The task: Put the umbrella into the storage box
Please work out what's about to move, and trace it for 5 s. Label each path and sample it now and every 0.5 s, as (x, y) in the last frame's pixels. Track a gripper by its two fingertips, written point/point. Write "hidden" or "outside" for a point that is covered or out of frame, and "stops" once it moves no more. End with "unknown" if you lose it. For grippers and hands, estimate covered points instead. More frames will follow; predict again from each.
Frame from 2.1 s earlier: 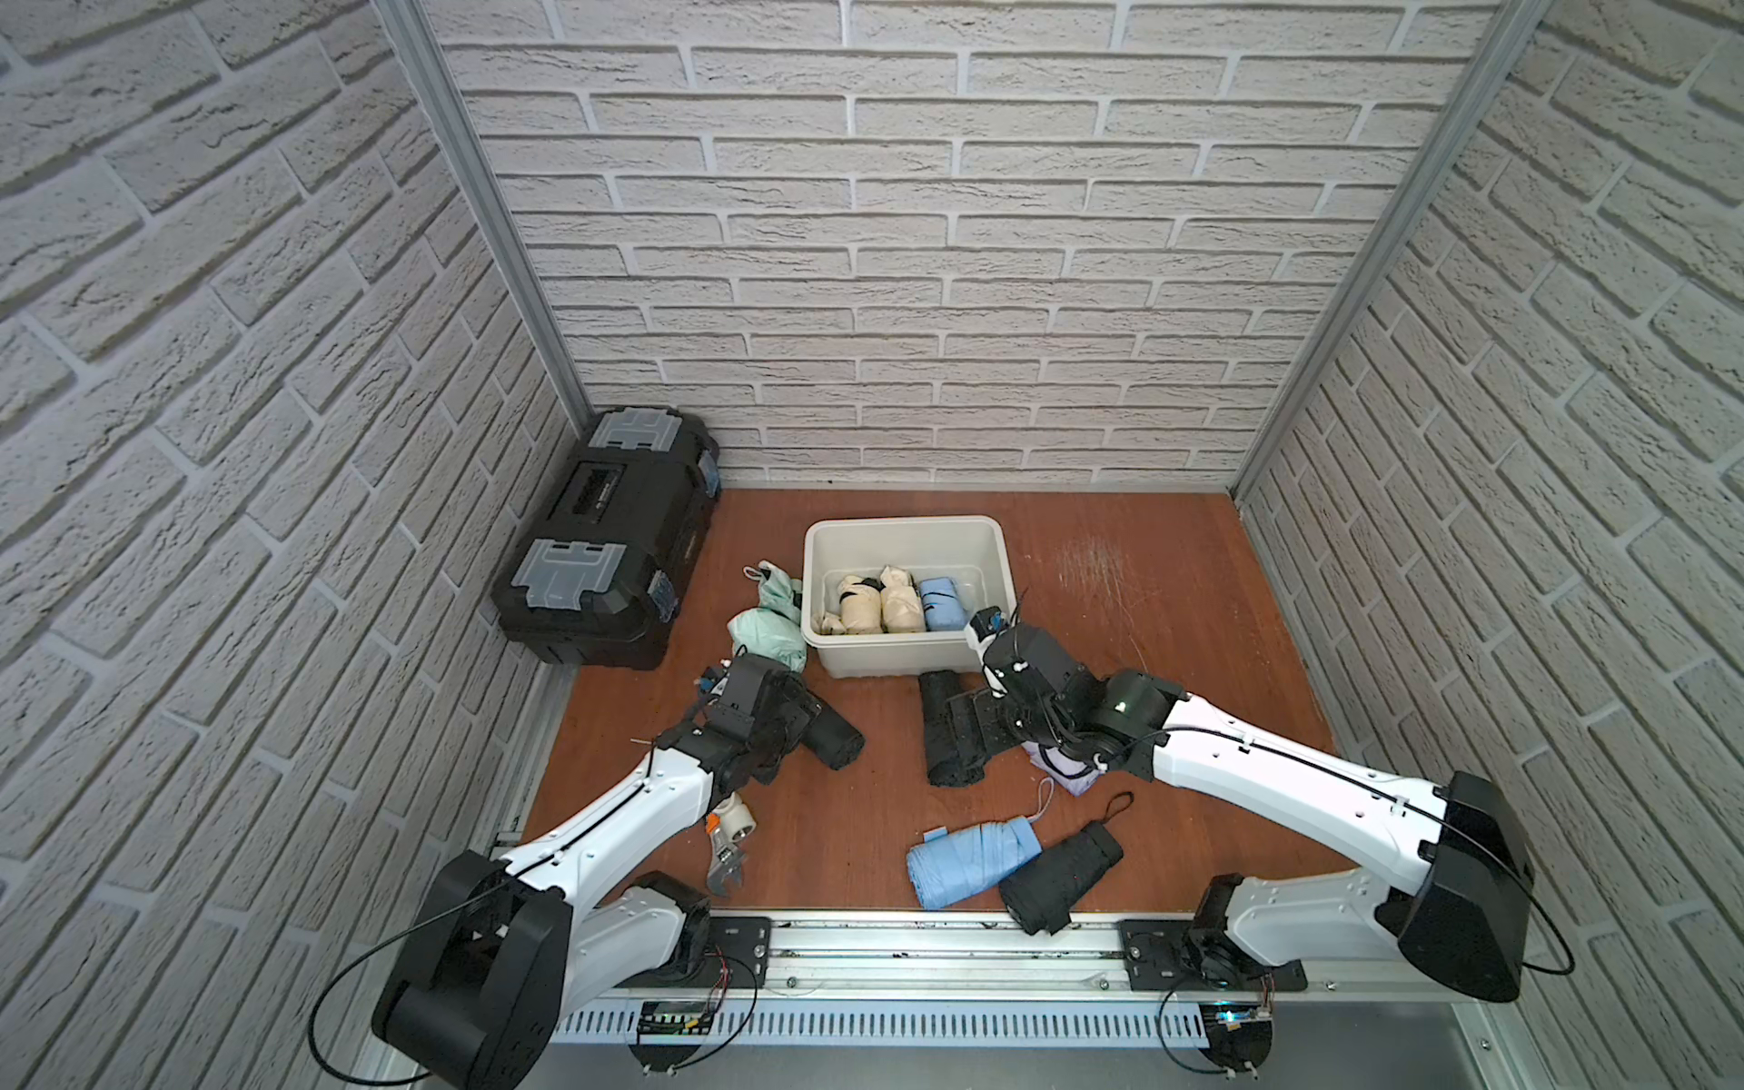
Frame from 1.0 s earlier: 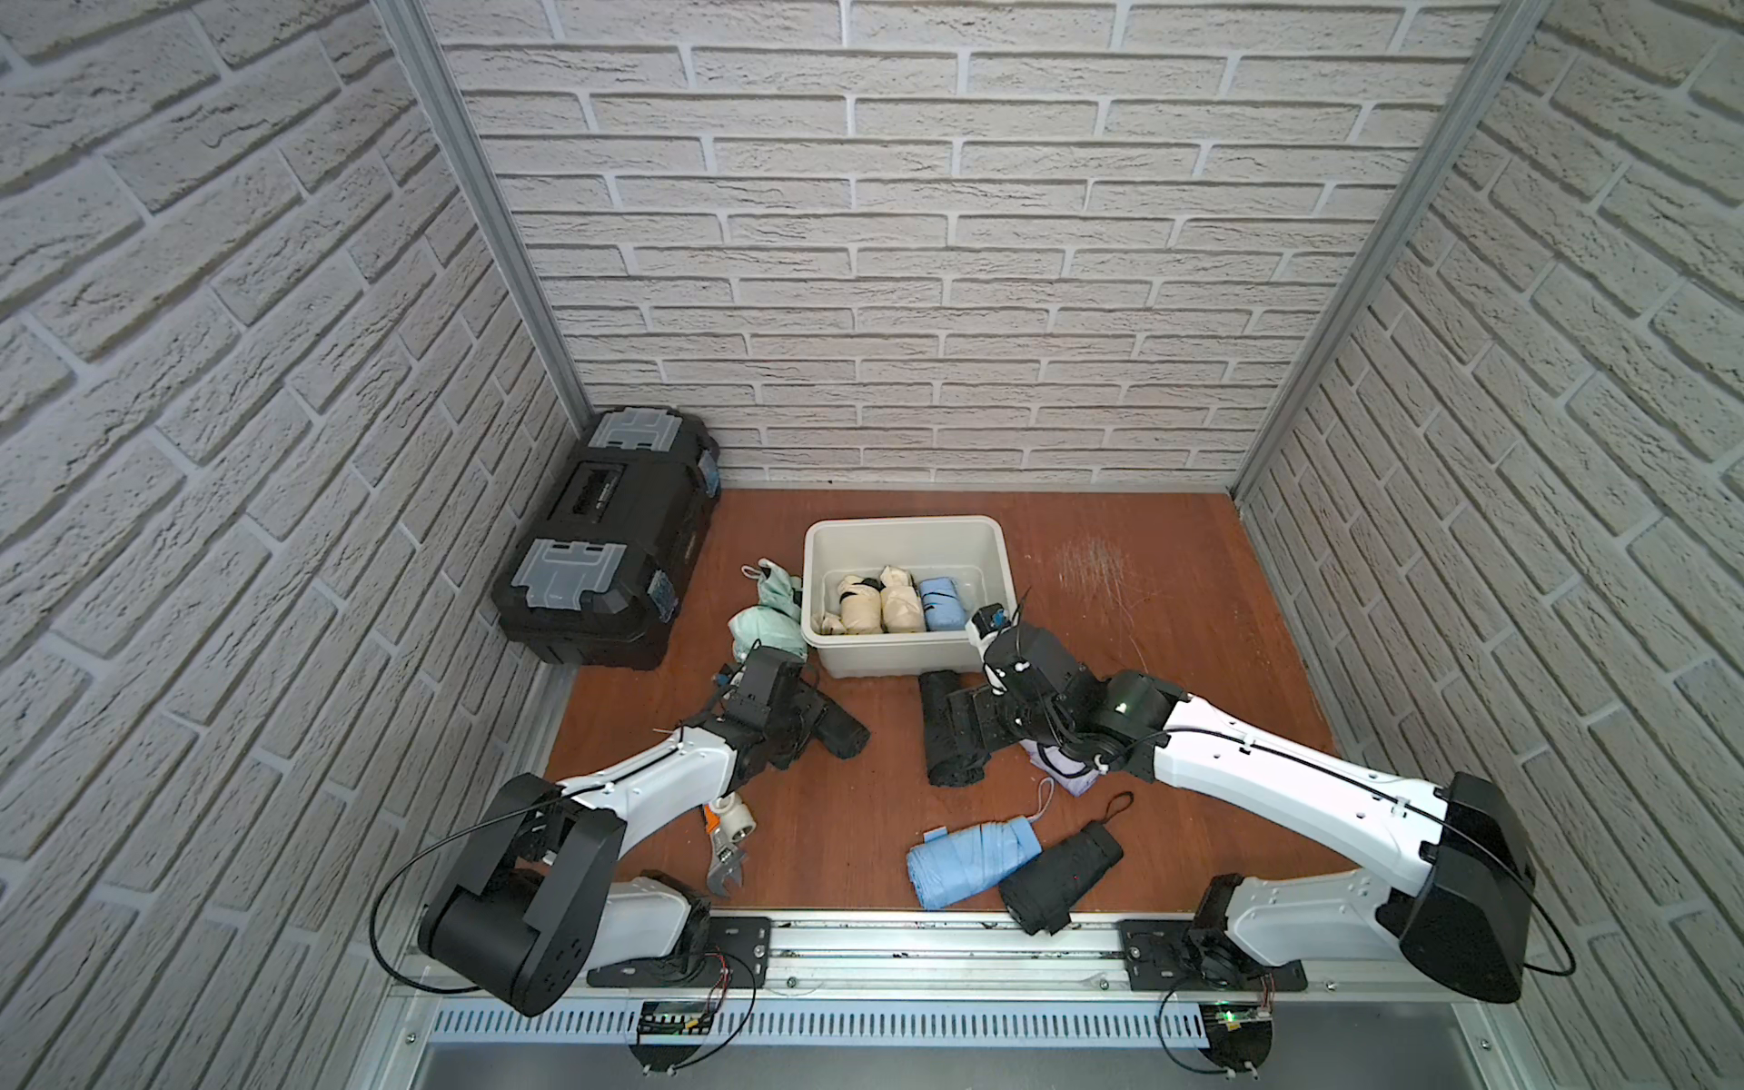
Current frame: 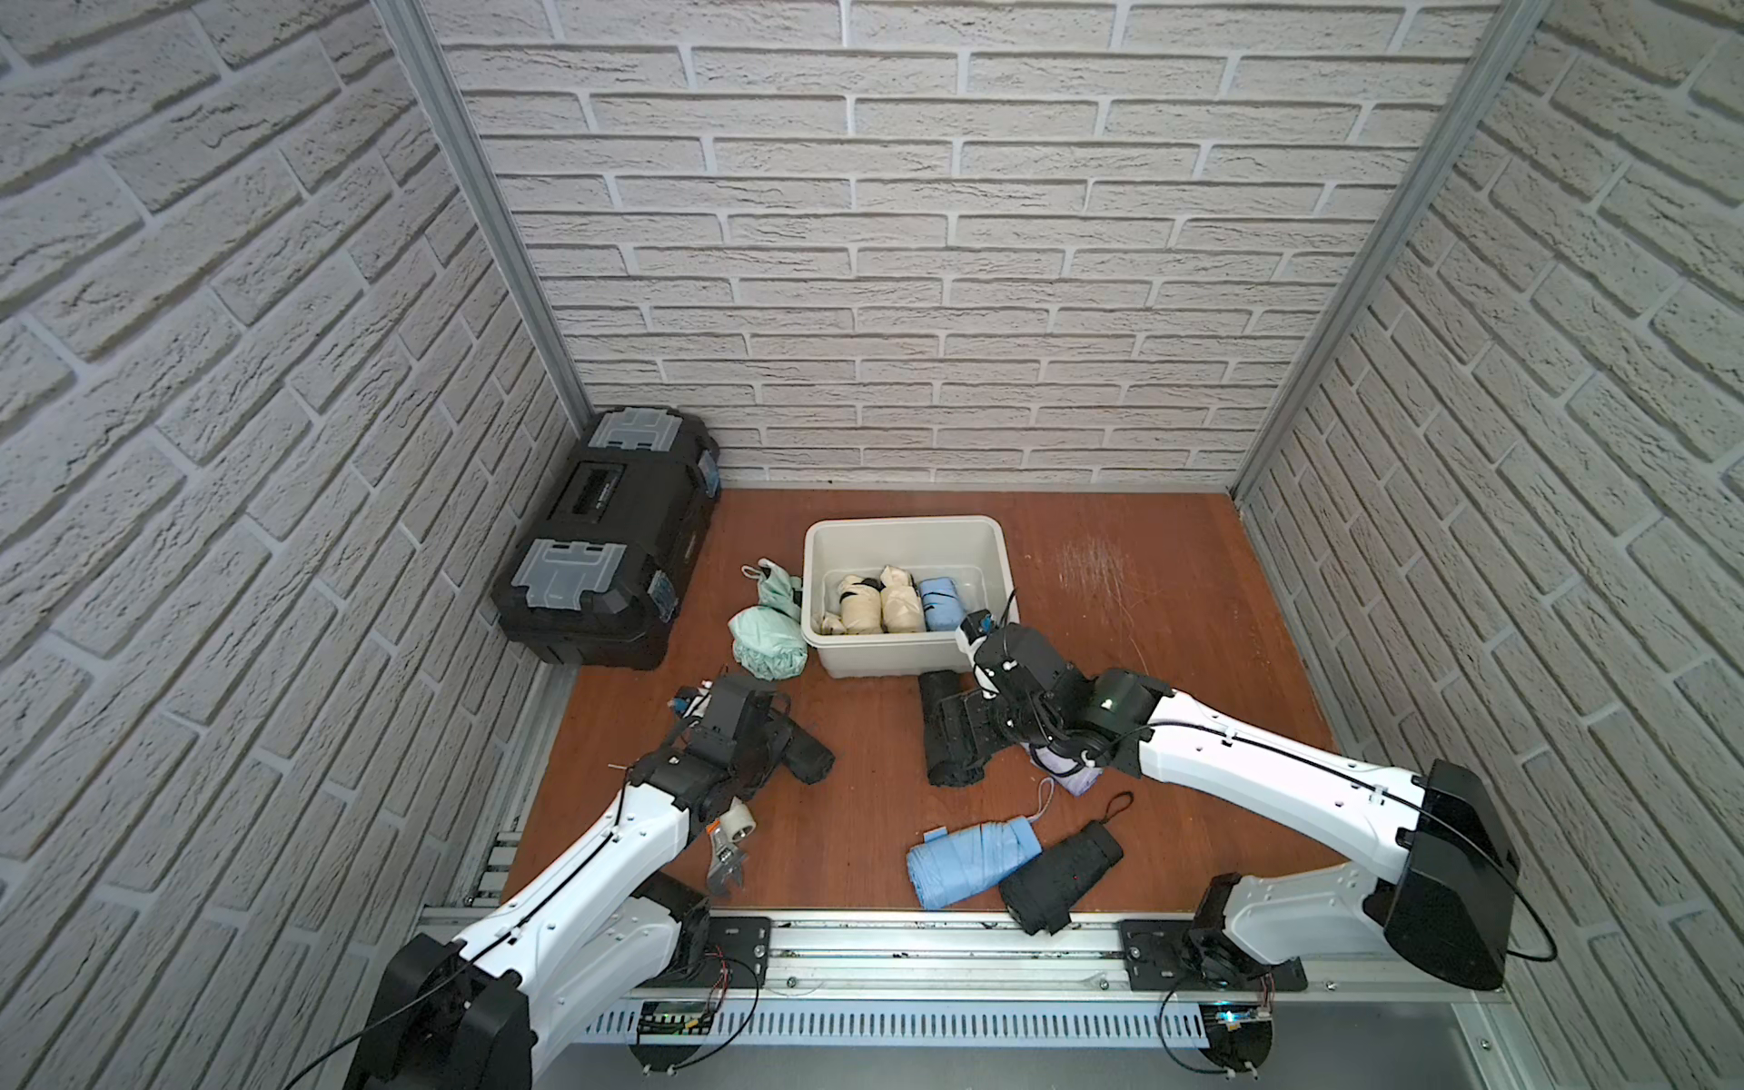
black folded umbrella: (782, 738) (767, 702) (805, 644) (865, 612) (903, 596) (909, 587) (912, 579) (934, 562) (939, 570) (948, 576) (958, 583)
robot's left gripper: (769, 747)/(782, 726) (745, 714)/(761, 697) (792, 645)/(811, 641) (873, 610)/(887, 612) (900, 595)/(911, 597) (900, 590)/(911, 593) (864, 574)/(908, 576) (745, 588)/(799, 554) (741, 606)/(788, 570) (730, 610)/(780, 575) (710, 602)/(766, 571)
robot's right gripper: (931, 723)/(990, 700) (906, 707)/(966, 681) (874, 709)/(917, 679) (884, 669)/(914, 653) (900, 642)/(915, 633) (901, 635)/(910, 632) (900, 624)/(910, 626) (935, 601)/(955, 604) (939, 599)/(962, 597) (940, 607)/(963, 605) (957, 606)/(980, 602)

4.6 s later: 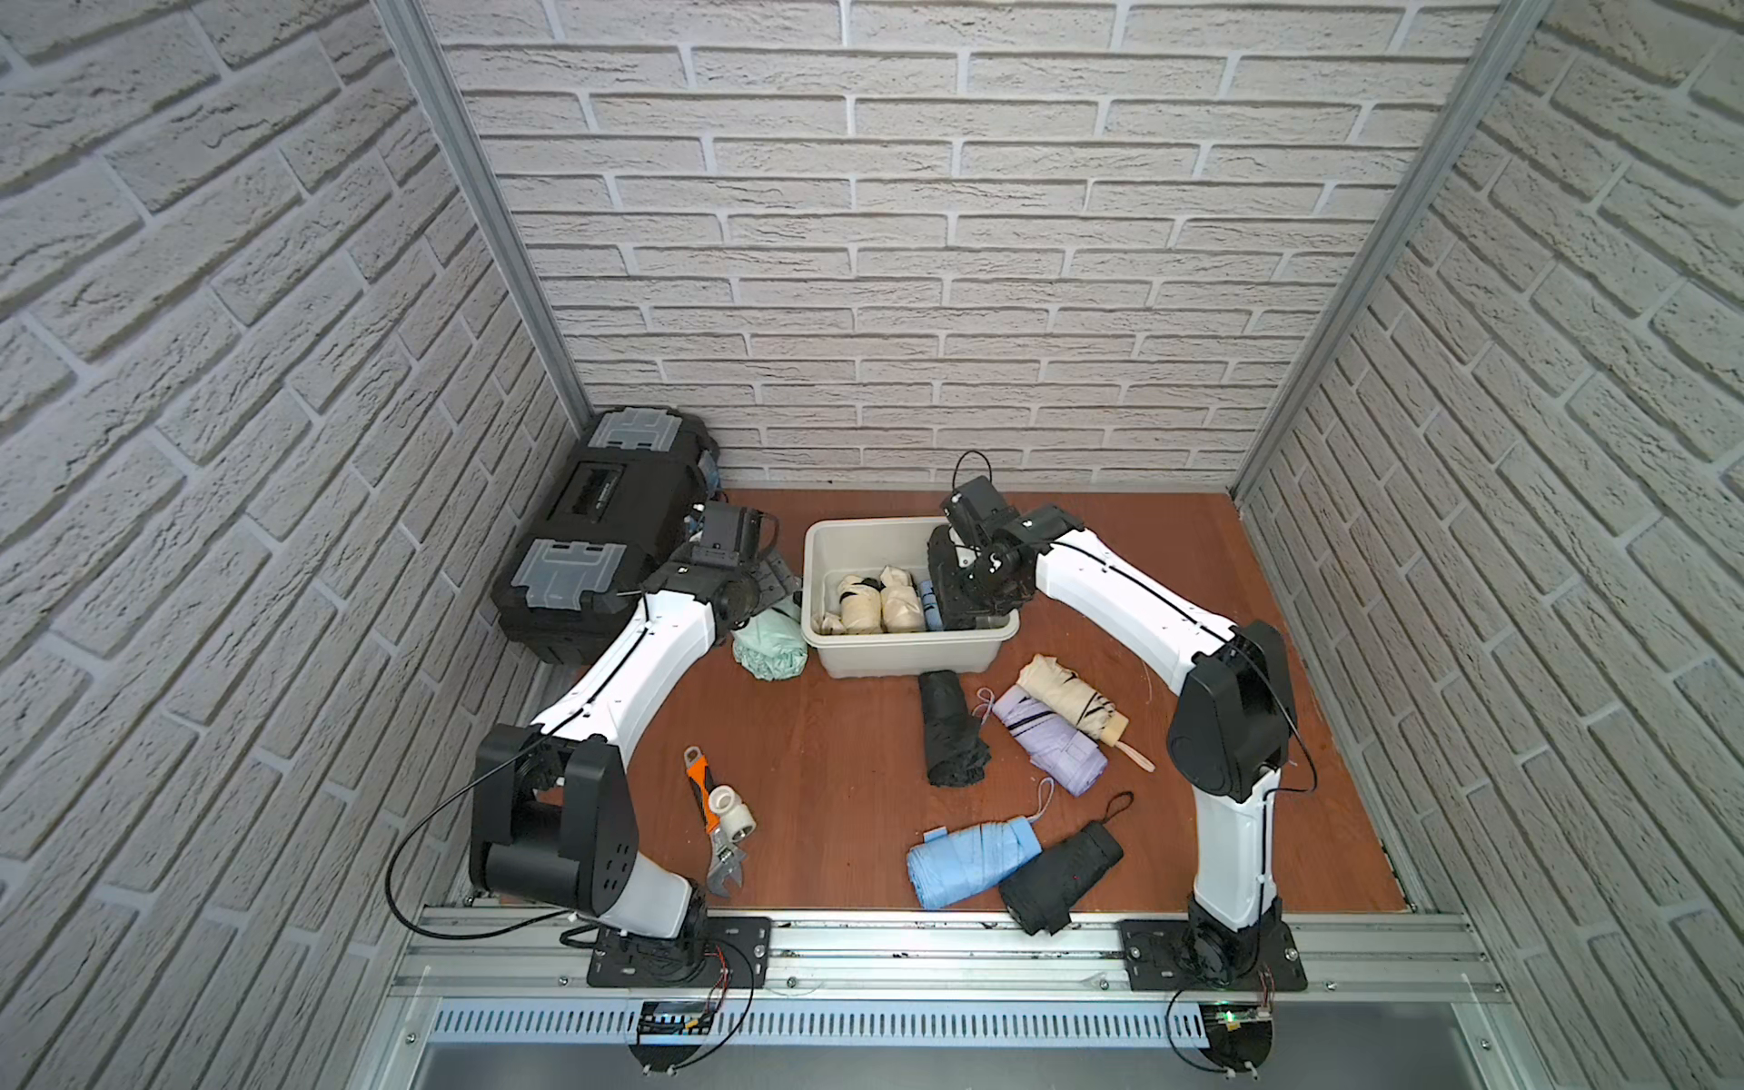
mint green folded umbrella: (771, 627) (771, 627) (771, 628) (771, 630) (771, 632) (769, 637) (761, 643) (745, 646) stops
robot's left gripper: (726, 610)/(778, 577) (708, 596)/(764, 566) (714, 595)/(771, 568) (729, 601)/(786, 579) (748, 622)/(801, 602) (762, 625)/(796, 613) (741, 638)/(770, 626) (717, 601)/(745, 585) (702, 642)/(758, 610) (724, 644)/(755, 626) (726, 636)/(752, 620)
robot's right gripper: (946, 606)/(969, 605) (957, 611)/(980, 607) (936, 607)/(991, 598) (930, 568)/(988, 564) (930, 581)/(988, 576) (935, 582)/(992, 578) (942, 587)/(999, 584) (945, 597)/(1003, 593) stops

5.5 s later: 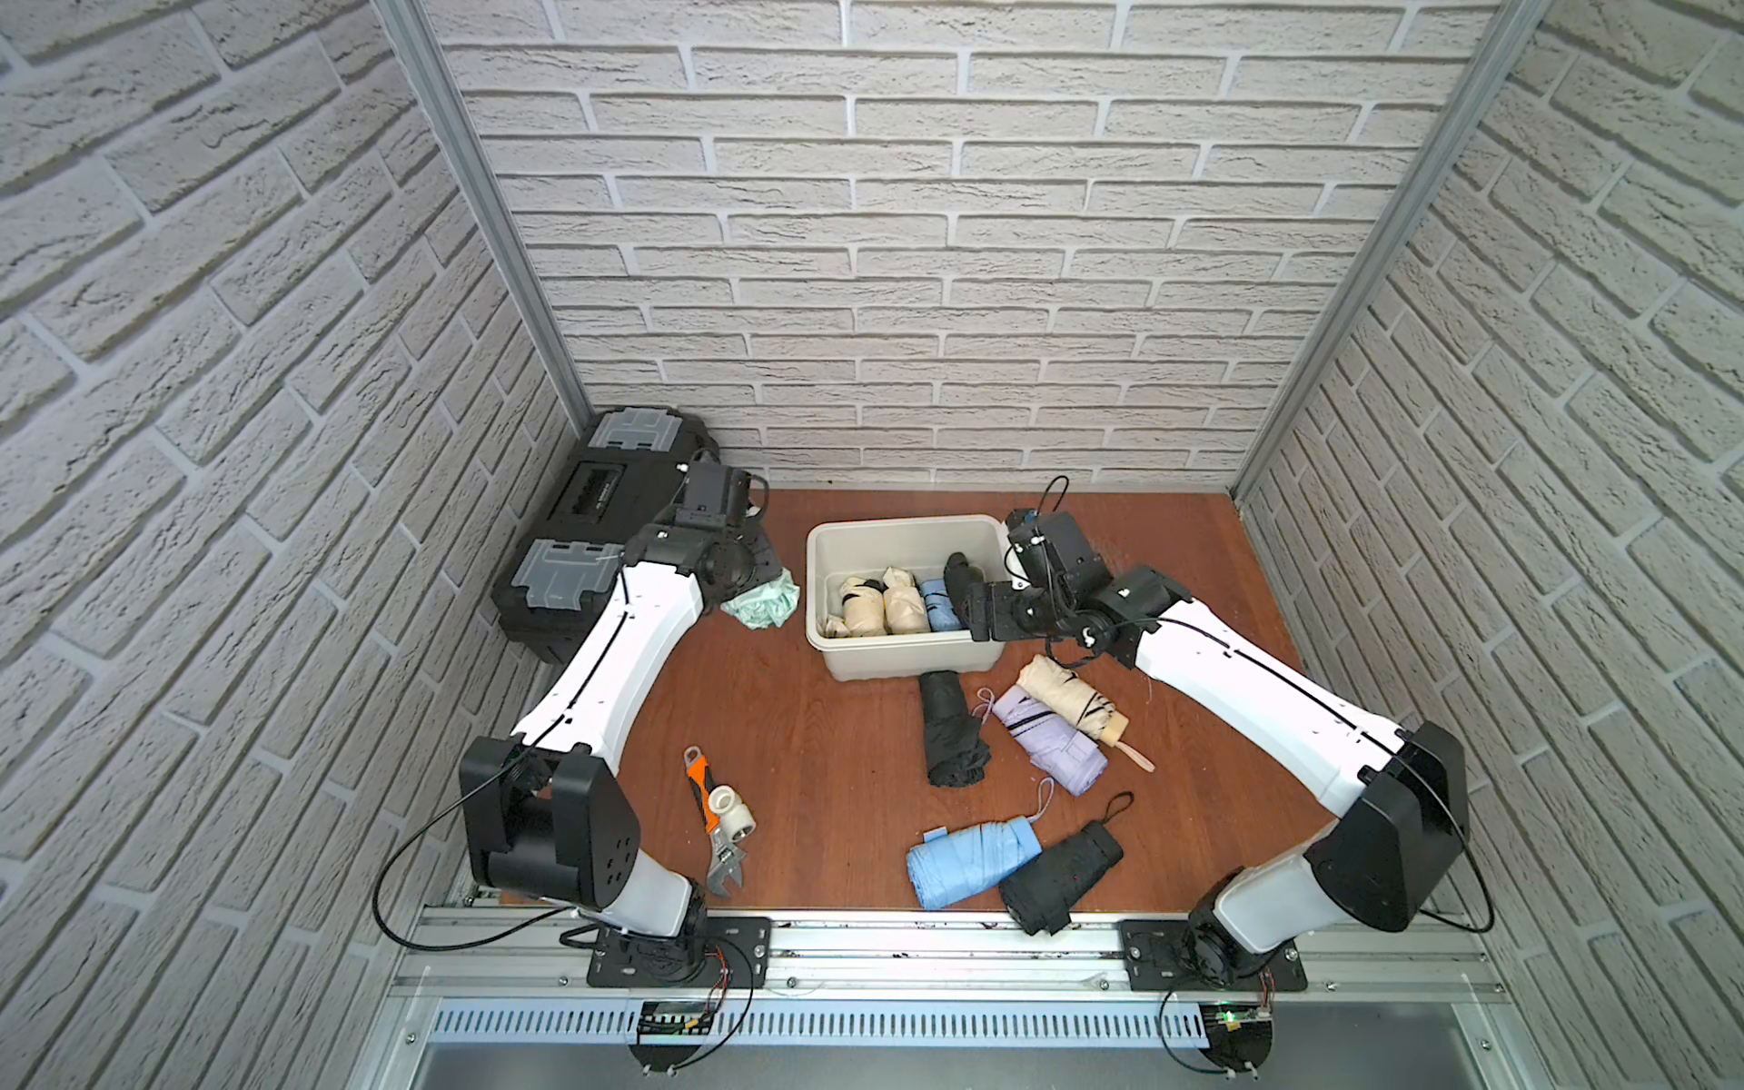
mint green folded umbrella: (755, 594) (825, 593) (896, 592) (923, 594) stops
robot's left gripper: (740, 575)/(769, 561) (865, 537)/(895, 530) (909, 569)/(937, 562) (924, 573)/(951, 566) (911, 572)/(940, 567) (930, 597)/(956, 589) (923, 609)/(961, 596) (898, 597)/(955, 577) (863, 570)/(923, 548) (786, 630)/(846, 599) (741, 665)/(800, 626)
robot's right gripper: (964, 611)/(1023, 606) (1004, 623)/(1066, 621) (1043, 642)/(1107, 643) (1051, 648)/(1116, 651) (1053, 651)/(1118, 655) (1058, 661)/(1123, 666) (1066, 663)/(1131, 670) (1055, 667)/(1119, 672) (1017, 697)/(1076, 688) (944, 770)/(998, 740) (919, 758)/(973, 728)

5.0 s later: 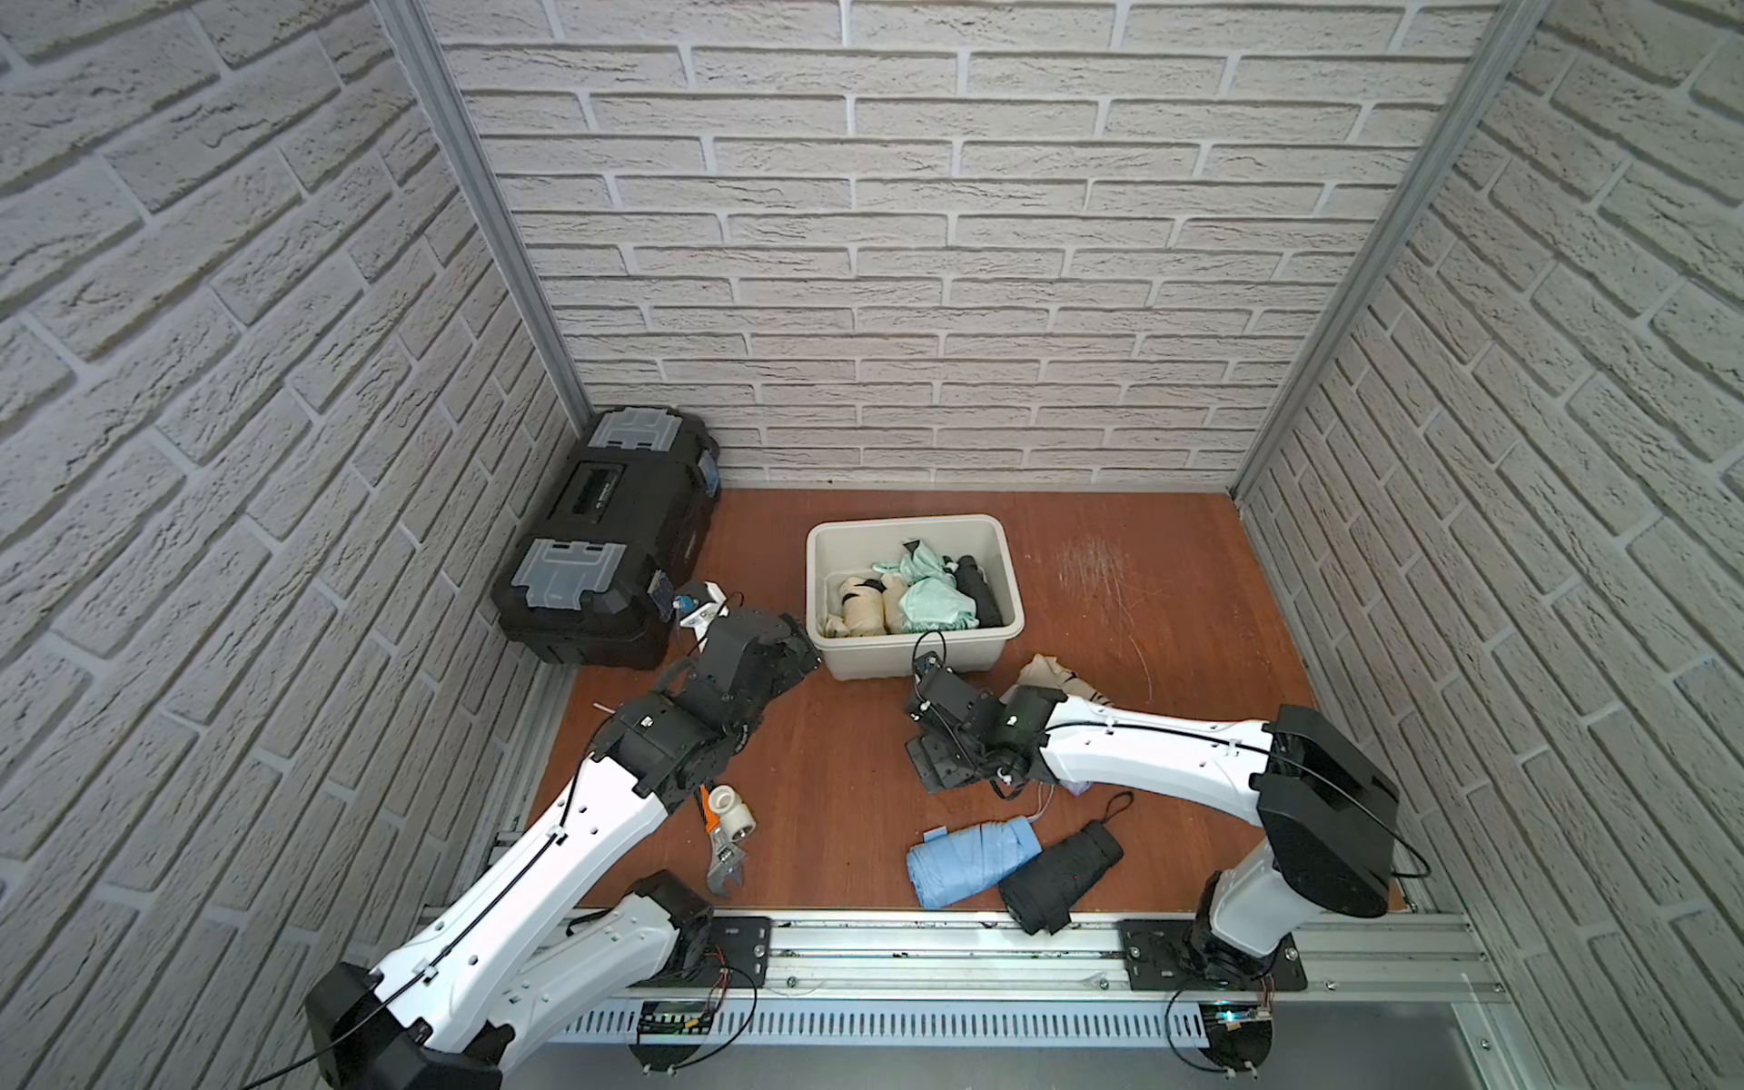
black folded umbrella: (951, 728) (951, 728) (951, 728) (951, 728) (951, 728) (951, 732) (952, 738) (955, 747) (971, 778) (956, 729) (927, 655)
robot's right gripper: (919, 758)/(973, 728) (922, 767)/(966, 737) (918, 785)/(963, 740) (910, 757)/(967, 725) (911, 761)/(965, 735) (933, 774)/(978, 754) (928, 769)/(970, 752) (945, 776)/(975, 765) (969, 808)/(997, 795) (959, 801)/(985, 785) (926, 680)/(952, 674)

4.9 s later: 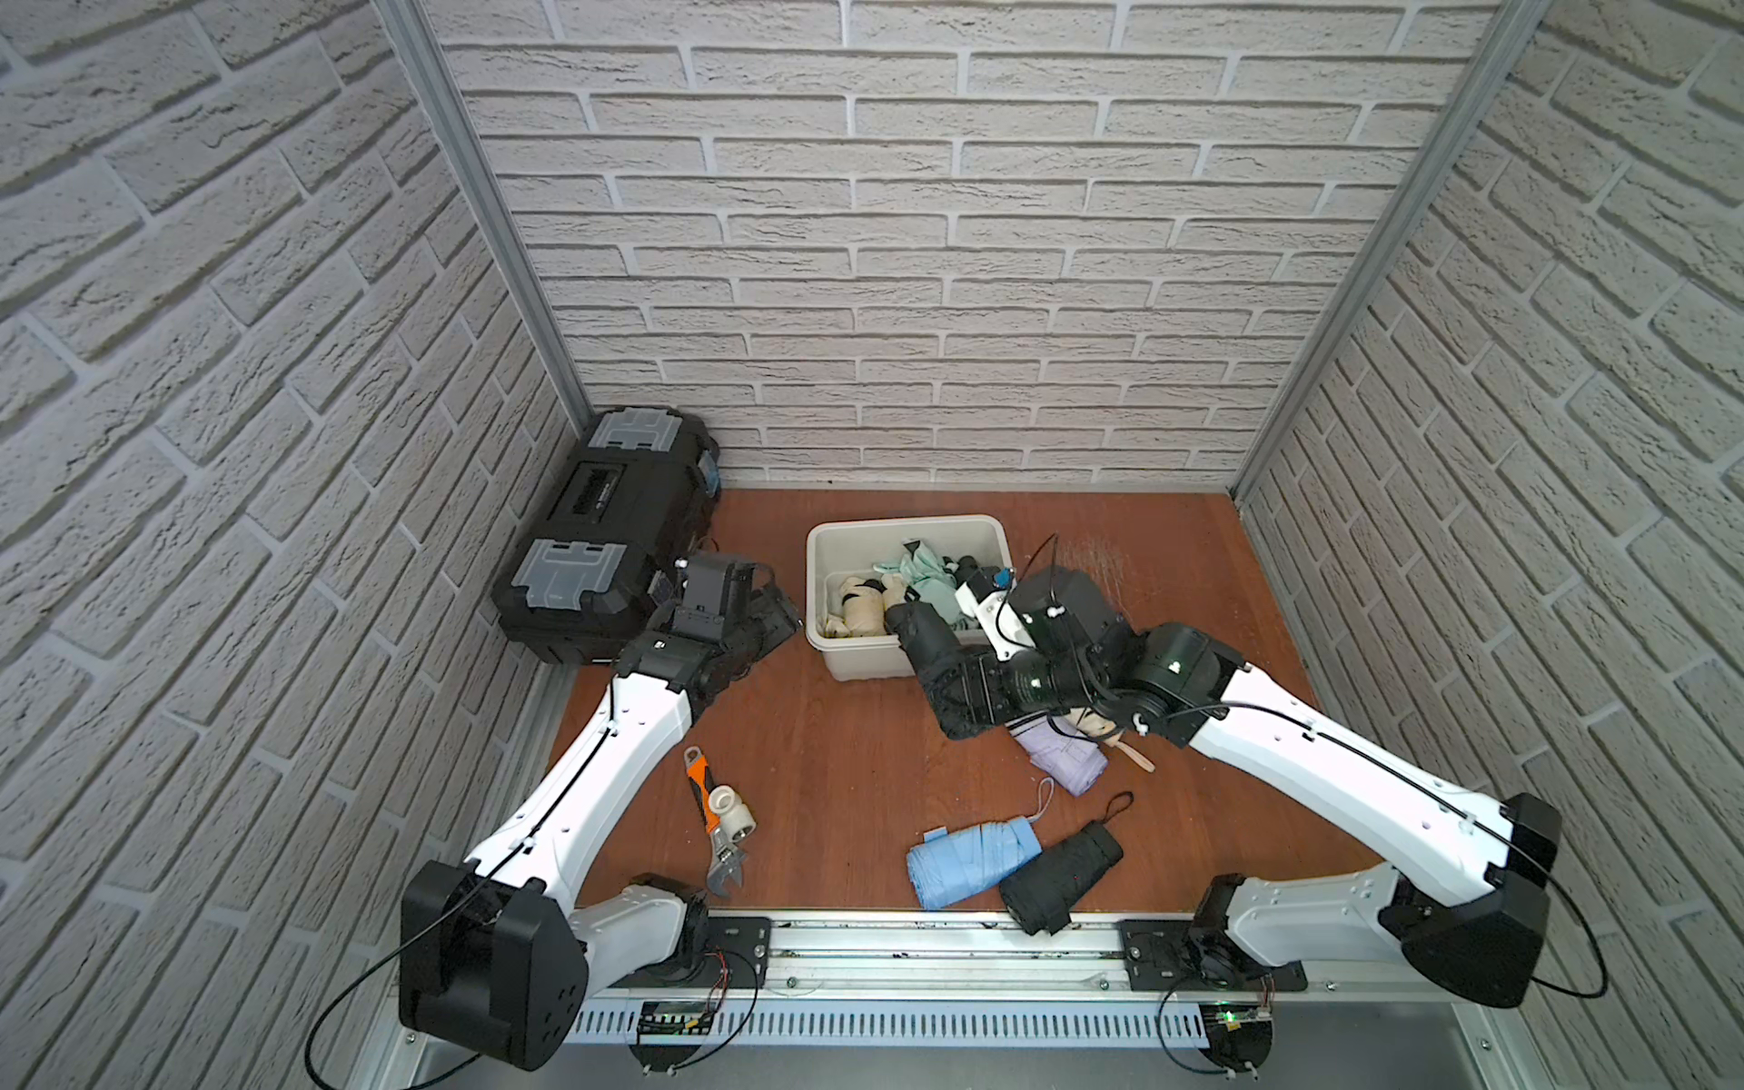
black folded umbrella: (935, 668) (897, 624) (868, 608) (846, 597) stops
light blue folded umbrella: (973, 861) (973, 861) (973, 861) (973, 861) (973, 861) (973, 861) (973, 861) (973, 861) (972, 859) (952, 842) (933, 823)
robot's left gripper: (752, 637)/(792, 606) (781, 620)/(809, 600) (795, 616)/(814, 603) (806, 610)/(821, 600) (809, 607)/(821, 599) (808, 605)/(819, 600) (775, 613)/(816, 592) (755, 600)/(803, 573) (736, 618)/(784, 588) (726, 632)/(773, 602) (745, 631)/(798, 613)
robot's right gripper: (933, 695)/(958, 688) (862, 623)/(887, 625) (840, 601)/(866, 607) (833, 619)/(861, 627) (830, 600)/(890, 608) (881, 606)/(940, 594) (946, 756)/(970, 689) (991, 905)/(957, 821) (971, 901)/(939, 829) (942, 869)/(919, 817) (921, 848)/(899, 778)

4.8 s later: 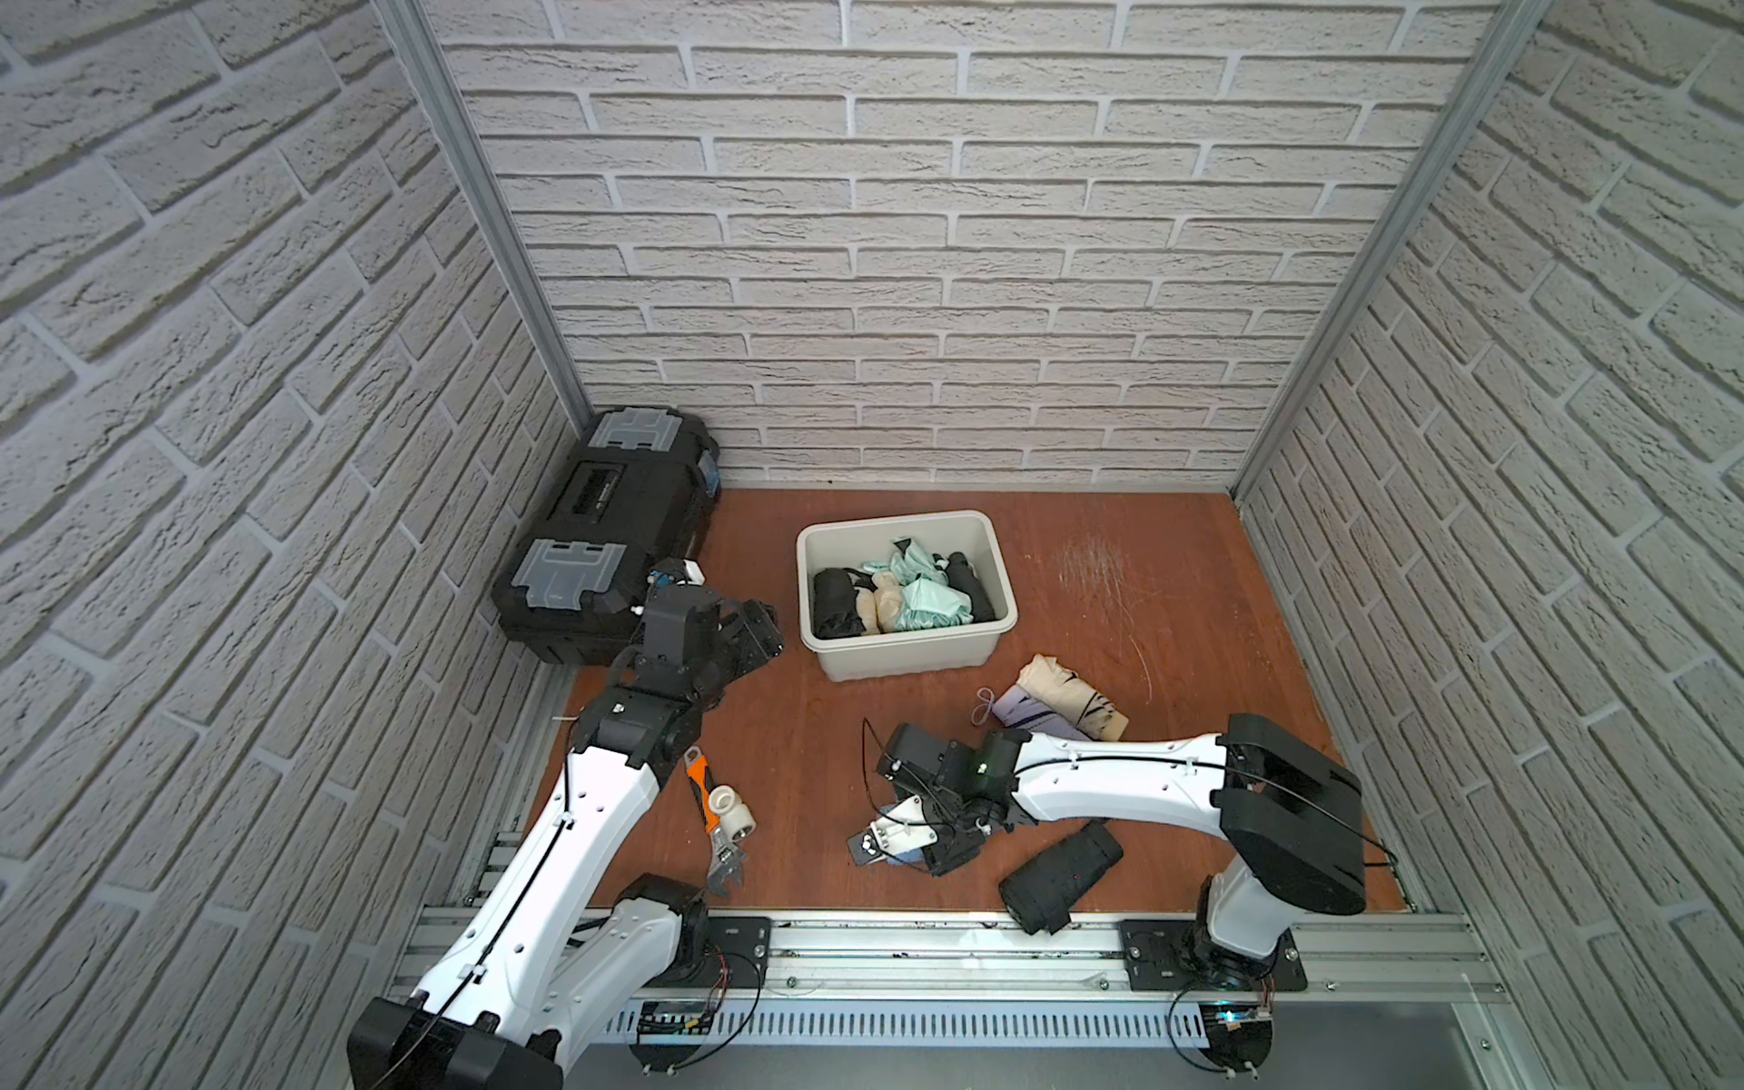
light blue folded umbrella: (932, 826) (935, 821) (937, 817) (937, 817) (937, 817) (937, 817) (937, 817) (934, 808) (921, 785) (924, 706) (902, 608)
robot's left gripper: (725, 639)/(774, 613) (799, 611)/(856, 611) (912, 674)/(952, 725) (932, 738)/(961, 806) (928, 769)/(954, 837) (928, 776)/(954, 845) (926, 787)/(945, 847) (925, 792)/(939, 834) (916, 762)/(934, 799) (899, 693)/(928, 721) (882, 585)/(920, 592)
robot's right gripper: (929, 856)/(904, 798) (915, 813)/(921, 731) (1008, 722)/(1076, 688) (1086, 690)/(1163, 702) (1083, 695)/(1160, 706) (1085, 694)/(1161, 708) (1087, 695)/(1162, 709) (1083, 699)/(1158, 711) stops

